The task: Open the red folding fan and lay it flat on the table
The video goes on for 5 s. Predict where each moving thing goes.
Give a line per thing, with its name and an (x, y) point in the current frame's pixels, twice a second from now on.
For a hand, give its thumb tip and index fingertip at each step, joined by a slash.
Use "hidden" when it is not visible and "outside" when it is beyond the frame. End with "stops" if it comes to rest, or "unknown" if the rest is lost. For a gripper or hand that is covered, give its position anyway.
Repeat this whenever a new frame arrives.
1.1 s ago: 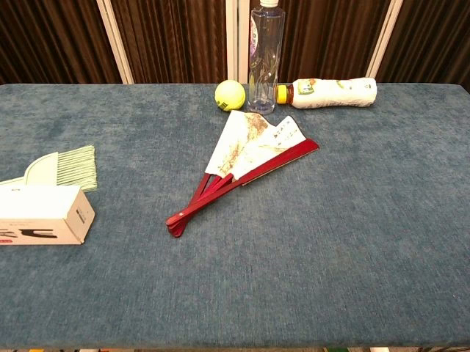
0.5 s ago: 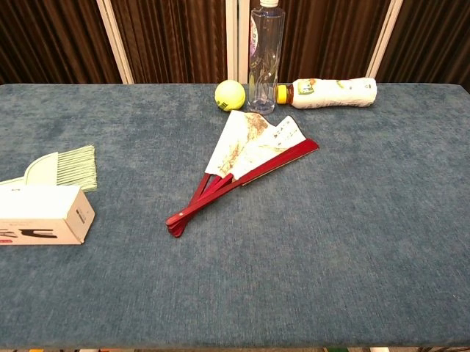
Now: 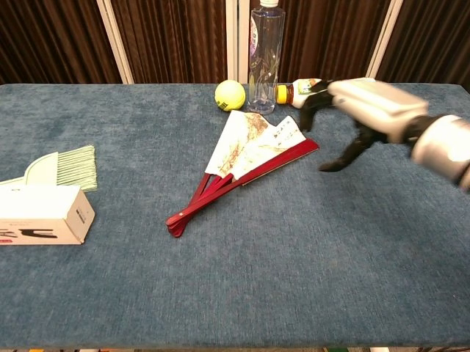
red folding fan: (244, 157) (244, 157) (244, 156) (240, 153) (236, 142) (233, 112) (224, 73) (206, 51) (189, 53) (188, 61) (197, 67)
left robot hand: outside outside outside outside outside outside (81, 88)/(95, 37) (146, 97)/(153, 57) (160, 89)/(161, 70) (153, 80)/(139, 88) (118, 83)/(98, 80)
right robot hand: (320, 169)/(305, 131) (256, 183)/(248, 155) (245, 183)/(238, 162) (234, 169)/(229, 160) (227, 148)/(223, 141) (227, 108)/(224, 99) (224, 57)/(222, 44) (185, 21)/(192, 6) (166, 24)/(180, 7) (166, 20)/(183, 3) (211, 22)/(216, 8)

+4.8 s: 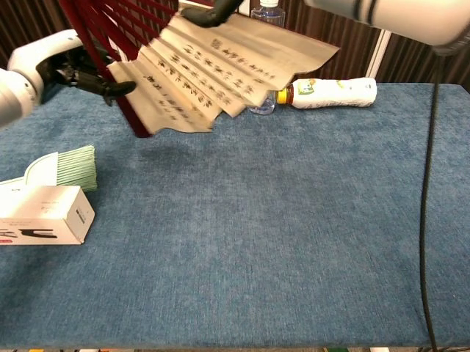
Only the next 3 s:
red folding fan: (185, 62) (214, 75) (230, 93) (245, 133) (261, 158) (267, 166) (267, 167)
left robot hand: (135, 86)/(112, 90) (93, 78)/(76, 65) (93, 102)/(87, 88) (119, 152)/(141, 101) (141, 182)/(181, 107) (136, 179)/(179, 106) (68, 126)/(87, 44)
right robot hand: (181, 12)/(195, 0) (255, 36)/(248, 20) (293, 85)/(282, 69) (324, 145)/(312, 132) (354, 186)/(296, 131) (376, 176)/(307, 108) (431, 142)/(387, 60)

